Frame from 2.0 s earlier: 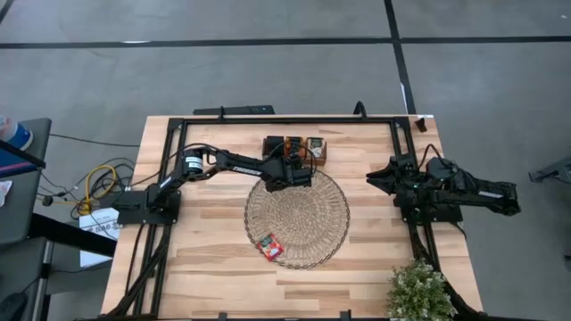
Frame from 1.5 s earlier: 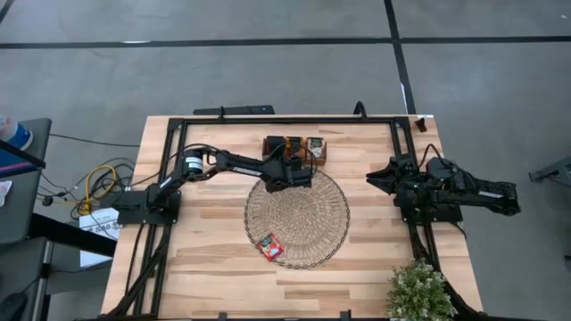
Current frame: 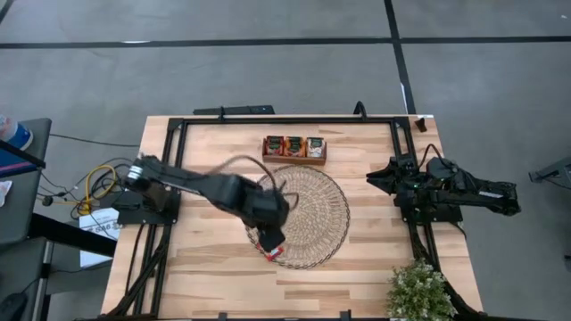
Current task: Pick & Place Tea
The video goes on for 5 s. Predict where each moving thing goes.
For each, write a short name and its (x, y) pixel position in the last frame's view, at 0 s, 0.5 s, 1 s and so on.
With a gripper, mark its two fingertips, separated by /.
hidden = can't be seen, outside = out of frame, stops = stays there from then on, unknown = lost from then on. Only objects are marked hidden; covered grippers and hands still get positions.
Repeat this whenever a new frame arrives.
red tea bag: (269, 247) hidden hidden hidden hidden hidden hidden hidden (279, 144) hidden hidden
robot's left gripper: (267, 219)/(272, 229) (262, 232)/(267, 242) (261, 236)/(265, 246) (262, 236)/(266, 245) (263, 239)/(267, 247) (264, 242)/(265, 243) (255, 220)/(255, 220) (269, 155)/(269, 156) (273, 132)/(273, 132) stops

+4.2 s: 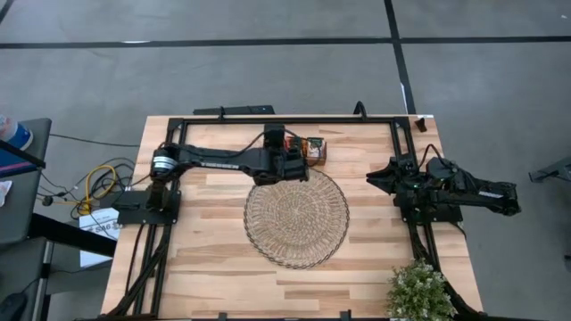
robot's left gripper: (275, 136)/(275, 136) (273, 134)/(273, 134) (275, 137)/(275, 137) (274, 137)/(274, 137) (275, 137)/(275, 137) (274, 139)/(274, 139) (275, 141)/(275, 142) (273, 140)/(273, 141) (272, 145)/(272, 145) (273, 142)/(271, 147) (273, 133)/(270, 141)

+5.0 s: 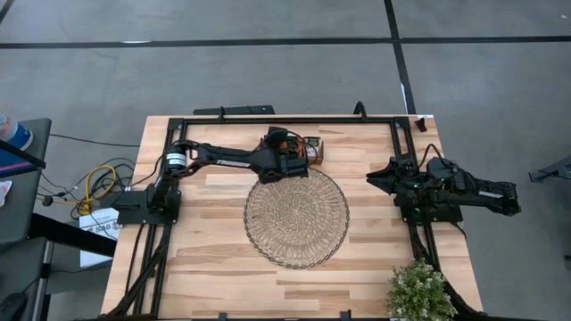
robot's left gripper: (273, 133)/(270, 141) (251, 150)/(257, 160) (248, 161)/(255, 171) (239, 172)/(245, 181) (228, 174)/(232, 182) (226, 177)/(229, 185) (226, 178)/(229, 186) (226, 174)/(228, 183) (220, 171)/(222, 181) (221, 179)/(222, 188) (221, 179)/(222, 188)
robot's right gripper: (367, 180)/(366, 176) (367, 180)/(366, 176) (368, 185)/(367, 181) (369, 185)/(368, 181) (373, 182)/(371, 176) (374, 188)/(372, 182) (361, 188)/(360, 182) (362, 193)/(361, 187) stops

